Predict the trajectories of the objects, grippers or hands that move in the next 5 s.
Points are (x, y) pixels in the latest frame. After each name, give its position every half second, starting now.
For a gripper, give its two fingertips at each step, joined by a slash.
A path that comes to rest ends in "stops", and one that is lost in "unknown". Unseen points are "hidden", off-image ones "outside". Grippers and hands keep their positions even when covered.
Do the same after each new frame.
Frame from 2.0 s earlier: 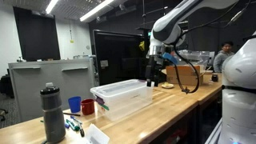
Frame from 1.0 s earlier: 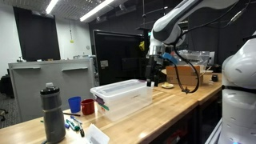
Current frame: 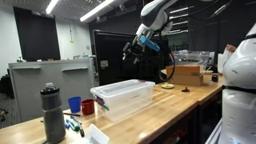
robot gripper: (123, 60)/(134, 64) (122, 66)/(134, 69) (126, 64)/(139, 66) (131, 64)/(145, 66) (134, 68)/(148, 69) (133, 72)/(147, 72) (132, 73)/(146, 74) (133, 75)/(146, 75) (134, 77)/(146, 77) (135, 78)/(147, 78) (135, 79)/(147, 79)

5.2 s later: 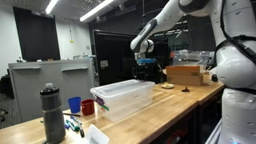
robot gripper: (135, 79)/(147, 79) (135, 79)/(147, 79) (135, 80)/(146, 80) (136, 79)/(147, 79) (137, 79)/(148, 79) (137, 79)/(148, 79) (139, 80)/(149, 80) (140, 81)/(150, 81) stops

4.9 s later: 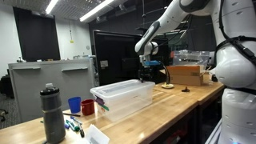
clear plastic storage bin with lid: (122, 99) (123, 99) (124, 98) (121, 101) (115, 107) (111, 112) (110, 114) stops
red mug: (88, 107) (88, 107) (88, 107) (85, 108) (80, 109) (76, 111) stops
black-capped marker: (81, 130) (81, 130) (81, 130) (81, 131) (80, 131) (79, 132) (72, 135) stops
green-capped marker: (75, 125) (75, 125) (75, 125) (74, 125) (73, 126) (72, 127) (70, 128) stops
folded white paper: (95, 136) (95, 136) (95, 136) (93, 137) (90, 138) (86, 139) (84, 141) stops
robot gripper: (141, 82)/(148, 82) (142, 82)/(145, 82) (142, 81)/(145, 81) (142, 80)/(145, 80) (141, 78)/(143, 79) (139, 75)/(142, 77) (139, 66)/(142, 72) (137, 66)/(142, 72) (136, 68)/(143, 72) stops

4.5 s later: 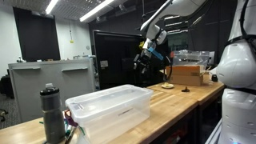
robot gripper: (134, 69)/(143, 73) (135, 69)/(143, 73) (135, 70)/(143, 74) (139, 74)/(147, 77) (142, 78)/(150, 81) (146, 82)/(154, 84) (151, 80)/(158, 84) (150, 83)/(157, 87) (147, 86)/(154, 90) (145, 88)/(152, 91) (143, 87)/(150, 90)

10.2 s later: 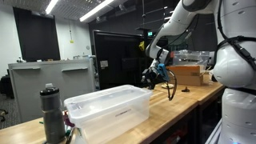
clear plastic storage bin with lid: (109, 115) (109, 115) (109, 115) (111, 114) (112, 112) (117, 111) (124, 112) (124, 116) stops
robot gripper: (142, 82)/(149, 90) (132, 83)/(141, 89) (132, 84)/(140, 90) (133, 83)/(139, 87) (133, 82)/(138, 85) (136, 80)/(139, 82) (140, 79)/(143, 80) (142, 81)/(145, 82) (141, 81)/(146, 83) (139, 81)/(146, 84) (138, 80)/(144, 84)

